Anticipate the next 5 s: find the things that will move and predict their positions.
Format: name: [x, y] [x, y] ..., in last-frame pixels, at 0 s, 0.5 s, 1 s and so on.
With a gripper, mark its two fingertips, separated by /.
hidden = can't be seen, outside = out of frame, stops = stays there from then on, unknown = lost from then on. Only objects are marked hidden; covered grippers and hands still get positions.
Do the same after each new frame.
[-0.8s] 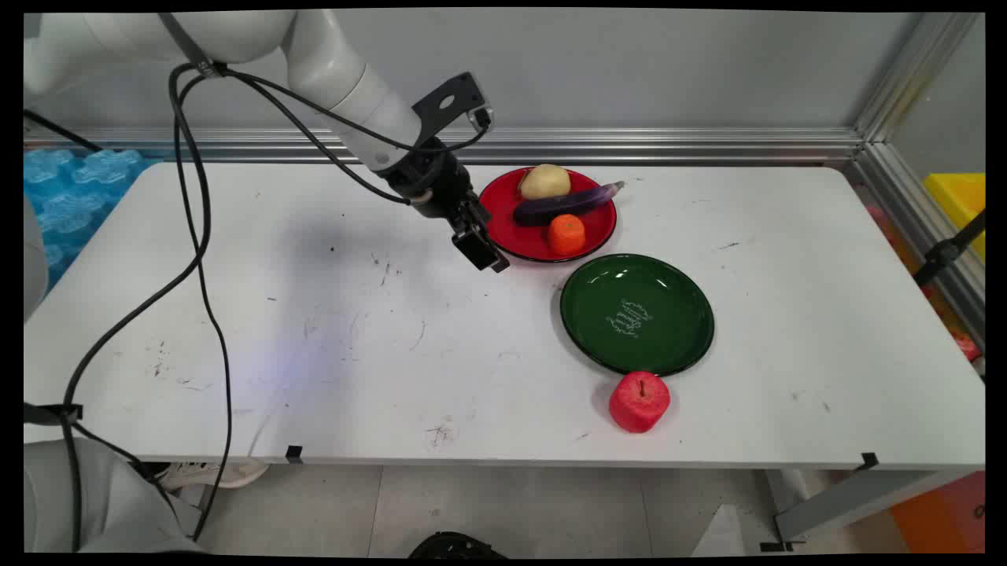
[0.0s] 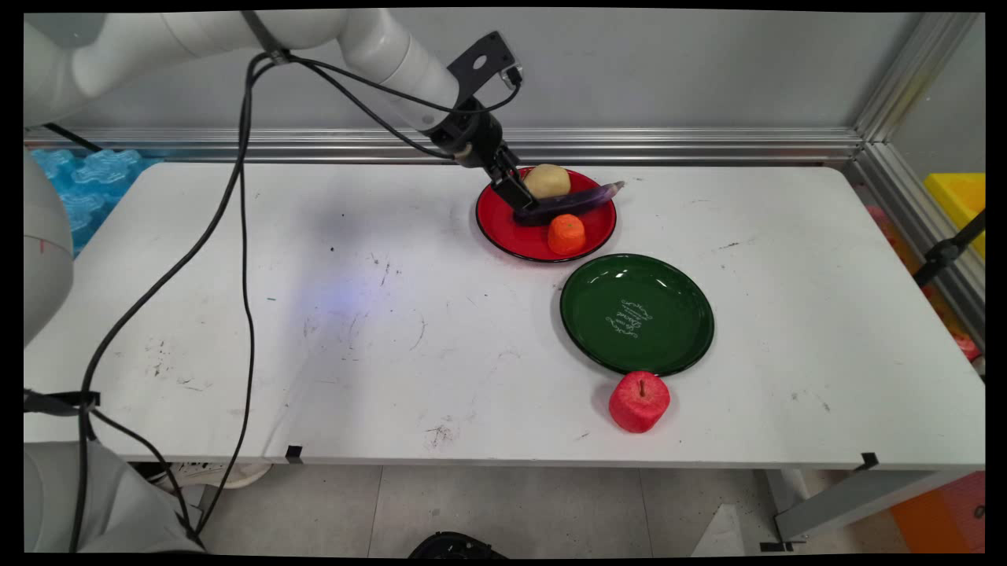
purple eggplant: [565, 204] [565, 204] [565, 204] [565, 204] [566, 204] [567, 202] [568, 196] [561, 182] [549, 195] [523, 230] [507, 248]
black robot gripper: [521, 211]/[533, 201] [523, 215]/[534, 201] [526, 220]/[536, 202] [531, 230]/[541, 208] [537, 233]/[546, 210] [537, 230]/[547, 208] [534, 219]/[545, 202] [528, 207]/[540, 193] [505, 225]/[518, 209] [473, 260]/[487, 246] [456, 279]/[471, 264]

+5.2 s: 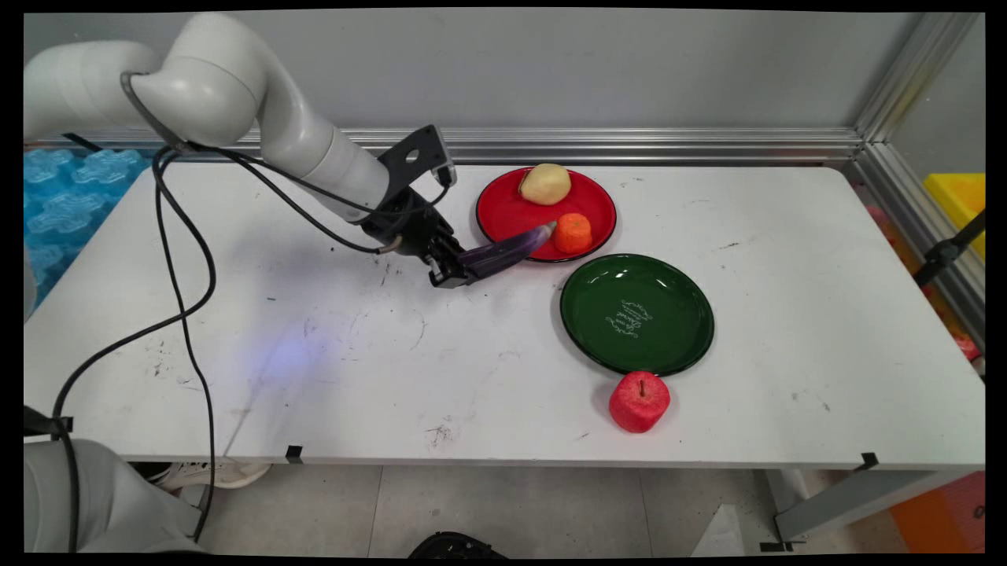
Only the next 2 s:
purple eggplant: [500, 255] [506, 257] [513, 263] [502, 268] [498, 279]

